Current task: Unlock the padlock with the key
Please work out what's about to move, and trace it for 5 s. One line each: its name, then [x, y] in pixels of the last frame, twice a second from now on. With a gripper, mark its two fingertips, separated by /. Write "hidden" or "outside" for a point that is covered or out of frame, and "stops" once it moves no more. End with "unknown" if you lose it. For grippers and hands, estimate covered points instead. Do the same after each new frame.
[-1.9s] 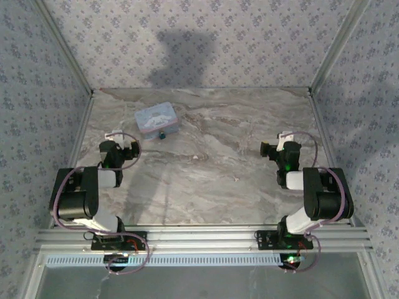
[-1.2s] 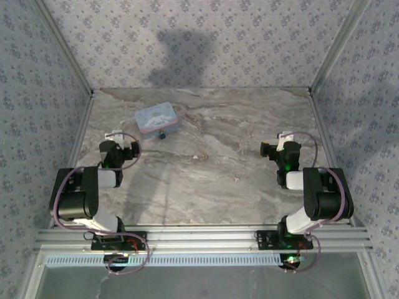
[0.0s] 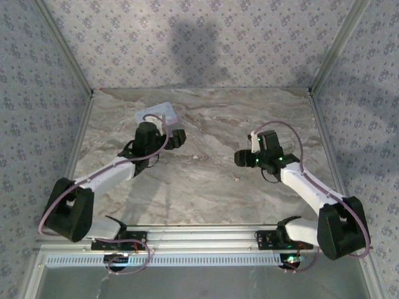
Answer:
small silver key: [236, 179] hidden hidden hidden [233, 176] hidden hidden hidden [226, 141] [225, 142] [224, 143]
robot's left gripper: [164, 133]/[182, 131] [172, 133]/[190, 131] [172, 133]/[190, 131] [172, 133]/[190, 131] [170, 132]/[188, 130] [189, 135]/[200, 130] [199, 134]/[207, 130] [207, 132]/[213, 131] [219, 134]/[223, 133] [223, 135]/[225, 135] [224, 137]/[224, 137]
robot's right gripper: [237, 157]/[250, 156] [232, 178]/[241, 179] [234, 180]/[240, 180] [237, 180]/[238, 180] [235, 177]/[235, 177] [234, 163]/[234, 163] [232, 147]/[232, 147] [235, 136]/[235, 136] [228, 138]/[228, 138] stops

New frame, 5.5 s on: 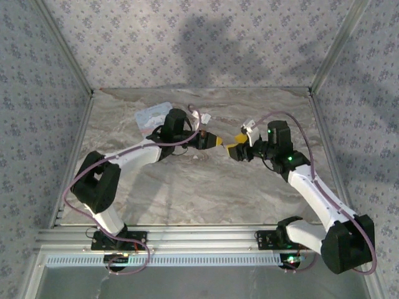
small silver key: [223, 145] [220, 150] [217, 151] [216, 152] [218, 135] [217, 125] [214, 123] [213, 122] [213, 121] [211, 126] [208, 146]
robot's left gripper: [221, 141]/[221, 141] [217, 147]/[217, 147] [216, 150]/[216, 150] [213, 145]/[215, 148] [196, 129]/[204, 133] [207, 127]/[212, 124] [210, 126]/[213, 123] [211, 124]/[212, 123] [211, 125]/[211, 125] [207, 129]/[207, 130] [206, 148]/[206, 148]
robot's right gripper: [227, 147]/[234, 139] [221, 155]/[225, 145] [216, 154]/[217, 149] [217, 152]/[217, 152] [222, 133]/[222, 133] [219, 120]/[219, 120] [215, 122]/[215, 122] [215, 124]/[215, 124] [219, 125]/[223, 126] [223, 141]/[226, 135] [210, 149]/[210, 143]

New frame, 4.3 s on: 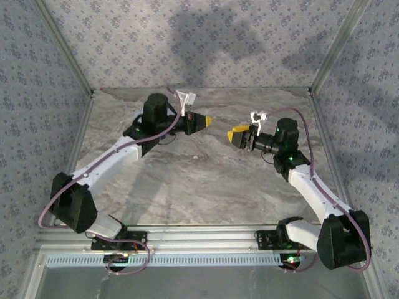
small silver key: [211, 120] [209, 140] [207, 151] [207, 152] [209, 153] [214, 148] [212, 135] [210, 127] [210, 126] [209, 131] [208, 140]
robot's left gripper: [210, 120]/[210, 120] [206, 146]/[206, 146] [206, 148]/[206, 148] [206, 148]/[206, 148] [203, 141]/[206, 144] [192, 130]/[197, 132] [197, 135]/[203, 132] [206, 130]/[209, 125] [207, 128]/[209, 126] [209, 130]/[209, 130] [207, 131]/[207, 131]
robot's right gripper: [228, 133]/[233, 130] [214, 146]/[214, 139] [209, 151]/[210, 146] [207, 151]/[207, 150] [210, 151]/[210, 151] [215, 150]/[215, 150] [217, 130]/[217, 130] [211, 127]/[211, 127] [211, 126]/[211, 126] [214, 129]/[214, 129] [223, 143]/[226, 138]

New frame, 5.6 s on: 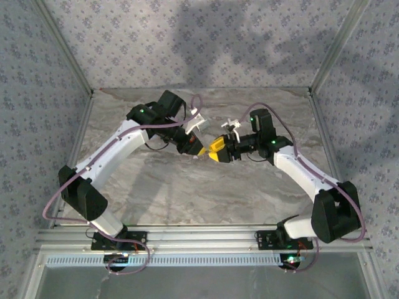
light blue tin box: [157, 121] [157, 121] [157, 121] [157, 121] [157, 121] [157, 121] [157, 121] [157, 121] [157, 121] [163, 122] [177, 125]
small blue padlock: hidden hidden hidden hidden hidden hidden hidden [162, 135] [162, 135] [166, 137] [176, 140]
small silver key: [206, 151] [206, 152] [205, 153] [205, 153] [205, 153] [205, 152] [206, 152] [214, 149] [223, 144] [229, 144] [238, 145]
robot's left gripper: [204, 151]/[204, 151] [203, 152]/[203, 152] [203, 152]/[203, 152] [203, 152]/[203, 152] [203, 152]/[203, 152] [203, 152]/[203, 152] [202, 151]/[203, 152] [178, 125]/[189, 128] [171, 115]/[184, 116] [171, 115]/[184, 116] [186, 122]/[197, 124]
robot's right gripper: [210, 155]/[209, 149] [206, 154]/[206, 151] [206, 156]/[205, 153] [206, 156]/[206, 154] [206, 157]/[206, 153] [205, 155]/[205, 153] [206, 154]/[206, 154] [218, 151]/[218, 151] [226, 147]/[226, 147] [228, 147]/[228, 147] [240, 145]/[240, 145]

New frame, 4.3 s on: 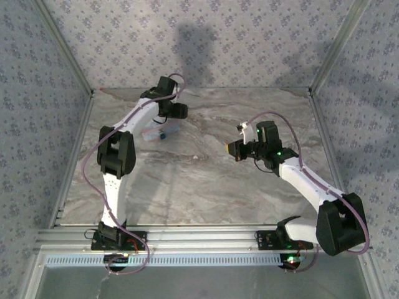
light blue tin box: [157, 121] [172, 124] [184, 127] [192, 129] [200, 131] [206, 132] stops
small blue padlock: [162, 135] [172, 139] [181, 142] [188, 143] [194, 145] [199, 146] [199, 146] [199, 146] [200, 147] [200, 147] hidden
small silver key: [225, 144] [234, 145] [241, 146] [236, 147] [232, 149] [224, 146] [210, 132] stops
robot's left gripper: [170, 113]/[184, 114] [175, 117]/[188, 118] [201, 129]/[213, 133] [218, 136]/[229, 141] [200, 126]/[215, 131] [177, 145]/[192, 148] [183, 148]/[196, 151] [185, 149]/[198, 151] [187, 149]/[199, 152] [192, 146]/[203, 149] [195, 145]/[204, 148]
robot's right gripper: [227, 146]/[227, 146] [232, 146]/[232, 146] [245, 146]/[245, 146] [248, 150]/[248, 150] [242, 151]/[242, 151] [226, 149]/[226, 149] [212, 133]/[212, 133] stops

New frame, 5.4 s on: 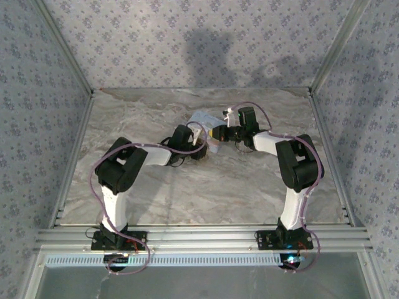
small silver key: [208, 131] [208, 131] [208, 131] [209, 131] [211, 144] [212, 163] [213, 163] [211, 160] [210, 157] [209, 156] [208, 154]
robot's left gripper: [199, 147]/[205, 149] [200, 148]/[205, 149] [198, 146]/[203, 147] [199, 146]/[202, 147] [202, 151]/[205, 151] [206, 153]/[208, 152] stops
robot's right gripper: [210, 133]/[210, 133] [210, 133]/[210, 133] [210, 133]/[210, 133] [211, 133]/[211, 133] [218, 137]/[218, 137] [215, 166]/[215, 166] [215, 165]/[215, 165] [213, 163]/[213, 163] [212, 159]/[212, 159] [212, 158]/[212, 158] [210, 156]/[210, 156]

